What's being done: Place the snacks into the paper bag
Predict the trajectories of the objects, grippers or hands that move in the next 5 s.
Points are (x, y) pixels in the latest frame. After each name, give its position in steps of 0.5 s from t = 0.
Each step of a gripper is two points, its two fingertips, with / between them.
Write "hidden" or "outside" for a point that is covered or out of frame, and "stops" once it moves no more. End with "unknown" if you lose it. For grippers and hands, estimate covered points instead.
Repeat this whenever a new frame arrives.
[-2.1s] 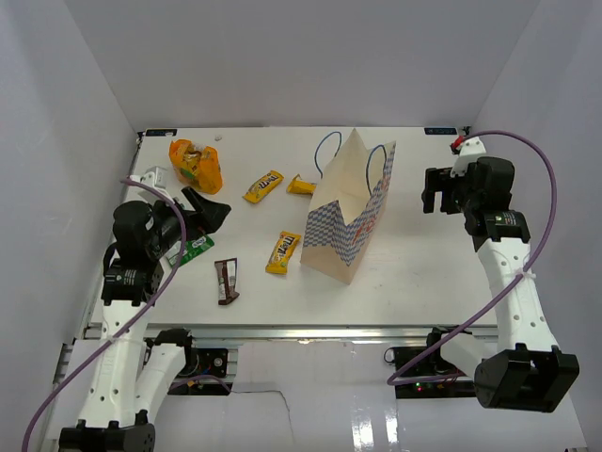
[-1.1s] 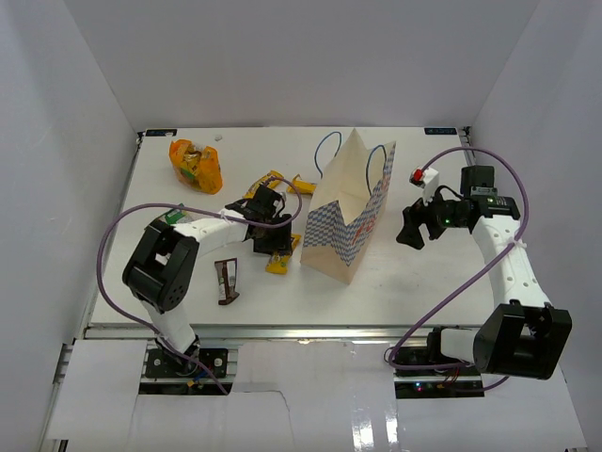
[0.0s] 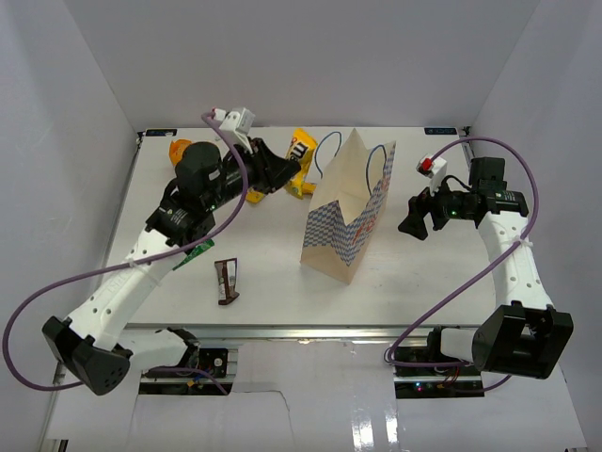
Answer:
yellow M&M's packet: (299, 162) (356, 151) (346, 196) (342, 211) stops
brown chocolate bar: (227, 281) (227, 281) (227, 281) (227, 281) hidden hidden hidden (255, 269) (293, 212) (338, 167) hidden
robot's left gripper: (295, 165)/(300, 166) (348, 150)/(354, 152) (340, 149)/(364, 158) (266, 138)/(294, 151) (229, 171)/(254, 175) (203, 195)/(224, 197) (209, 204)/(230, 204) (198, 205)/(221, 202) (190, 201)/(215, 195) (221, 213)/(251, 207) (255, 204)/(282, 198)
robot's right gripper: (399, 227)/(416, 209) (398, 226)/(415, 207) (391, 228)/(401, 198) (346, 307)/(325, 272) (268, 290)/(238, 275) (235, 285)/(209, 278) (236, 293)/(231, 292) (245, 295)/(243, 294) (294, 191)/(294, 190) (339, 168)/(340, 160) (352, 146)/(363, 115)

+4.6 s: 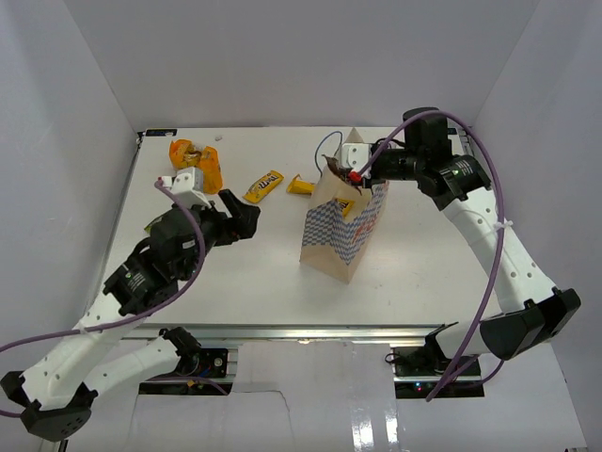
yellow candy packet: (304, 186) (304, 186) (304, 186) (304, 186) (305, 185) (296, 161) (292, 123) (335, 143) hidden hidden hidden
robot's left gripper: (227, 213)/(258, 208) (256, 199)/(282, 193) (282, 199)/(299, 180) (301, 197)/(308, 175) (300, 185)/(303, 177) (289, 160)/(292, 156) (266, 97)/(270, 95) (343, 134)/(348, 135) (345, 132)/(375, 142) (253, 111)/(284, 113) (252, 178)/(277, 183)
robot's right gripper: (341, 170)/(341, 157) (358, 142)/(371, 108) (392, 183)/(415, 164) (403, 186)/(428, 172) (407, 186)/(432, 174) (405, 188)/(430, 175) (403, 194)/(427, 182) (403, 199)/(427, 186) (402, 200)/(425, 185) (398, 210)/(420, 194) (396, 213)/(418, 196)

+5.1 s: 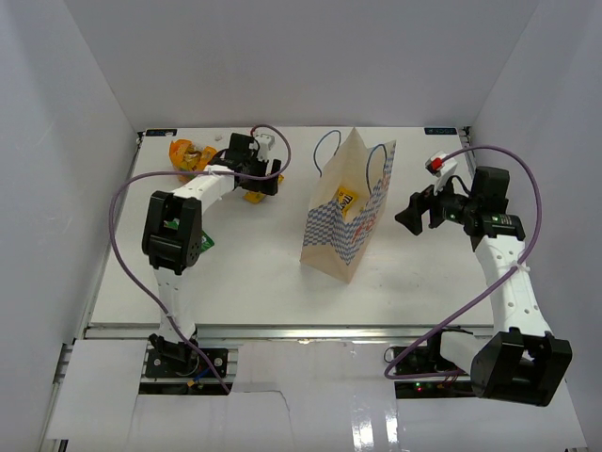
yellow M&M's packet: (263, 186) (264, 185) (264, 191) (282, 183) (320, 166) (347, 163) (349, 207) hidden hidden (349, 214) (349, 214)
robot's left gripper: (252, 183)/(276, 189) (254, 181)/(273, 186) (262, 190)/(262, 190) (263, 170)/(263, 170) (335, 177)/(335, 177) (339, 162)/(342, 161) (336, 154)/(354, 151) (214, 161)/(244, 161) (175, 196)/(203, 183) (180, 198)/(207, 188) (186, 209)/(211, 201)
robot's right gripper: (396, 216)/(417, 199) (394, 219)/(414, 202) (393, 219)/(413, 203) (393, 219)/(413, 203) (393, 219)/(413, 202) (394, 219)/(414, 202) (387, 231)/(395, 202) (320, 276)/(312, 244) (225, 255)/(233, 229) (181, 247)/(205, 230) (185, 245)/(210, 232)

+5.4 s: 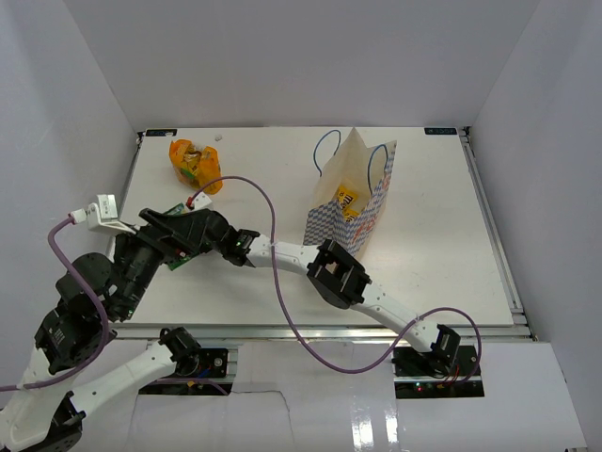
green Fox's candy bag: (179, 236) (180, 241) (209, 261) (246, 275) (246, 274) (249, 273) (253, 277) (256, 279) (256, 276) (260, 268) (263, 261)
robot's left gripper: (186, 217)/(209, 209) (185, 221)/(207, 212) (178, 236)/(196, 226) (224, 271)/(245, 259) (221, 280)/(232, 264) (228, 311)/(238, 280) (241, 308)/(243, 280) (238, 309)/(243, 280) (249, 300)/(251, 290) (252, 277)/(252, 276) (246, 254)/(246, 254)
robot's right gripper: (190, 241)/(203, 233) (197, 244)/(197, 244) (221, 243)/(221, 243) (262, 272)/(262, 271) (257, 264)/(257, 264) (253, 249)/(253, 248) (252, 250)/(252, 250) (252, 251)/(252, 251) (251, 246)/(251, 244) (265, 231)/(262, 215) (295, 189)/(298, 169)

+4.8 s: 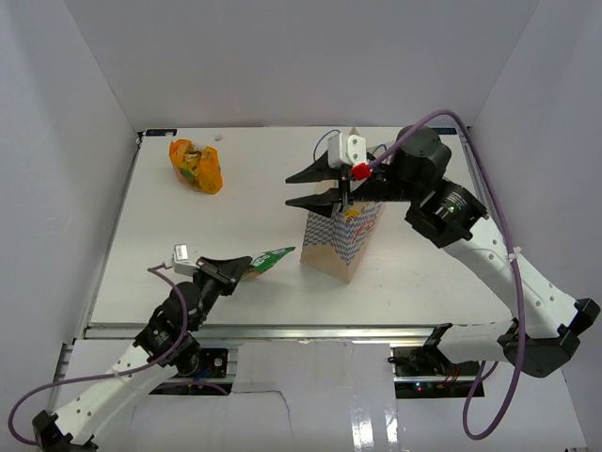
green Fox's candy bag: (263, 262) (263, 261) (265, 254) hidden (256, 256) (267, 195) (318, 161) (348, 157) (359, 155) (364, 163) (355, 189)
robot's left gripper: (249, 257)/(249, 257) (247, 252)/(247, 251) (248, 251)/(249, 250) (250, 252)/(250, 252) (244, 252)/(247, 246) (198, 231)/(205, 218) (197, 237)/(208, 222) (196, 243)/(206, 228) (198, 245)/(208, 229) (196, 245)/(207, 229) (206, 223)/(225, 201)
robot's right gripper: (284, 201)/(284, 181) (296, 227)/(294, 193) (269, 285)/(261, 251) (253, 262)/(251, 236) (256, 249)/(256, 249) (260, 193)/(260, 192) (334, 147)/(334, 147) (350, 156)/(351, 156) (359, 155)/(359, 155) (362, 162)/(362, 160) (362, 166)/(361, 141)

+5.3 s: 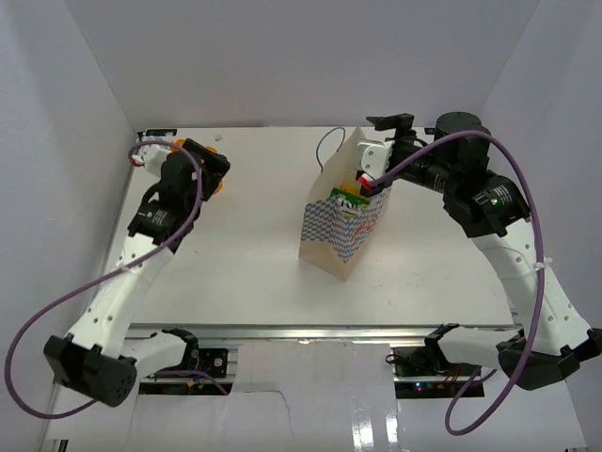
orange snack bag: (196, 167) (196, 167) (196, 167) (197, 169) (198, 173) (203, 187) (230, 166) (284, 143) (342, 149) (345, 181) (342, 212)
robot's left gripper: (203, 185)/(222, 158) (189, 169)/(196, 140) (195, 165)/(202, 137) (195, 178)/(206, 153) (192, 181)/(197, 174) (200, 194)/(200, 194) (211, 184)/(211, 184) (277, 147)/(277, 147) (335, 165)/(335, 165) (341, 154)/(353, 159) (329, 131)/(353, 144)
robot's right gripper: (357, 159)/(367, 119) (383, 192)/(406, 157) (386, 197)/(410, 165) (384, 196)/(409, 164) (383, 198)/(408, 166) (383, 198)/(408, 166) (385, 191)/(412, 157) (398, 172)/(432, 143) (422, 159)/(465, 136) (420, 165)/(463, 144) (413, 174)/(450, 155)

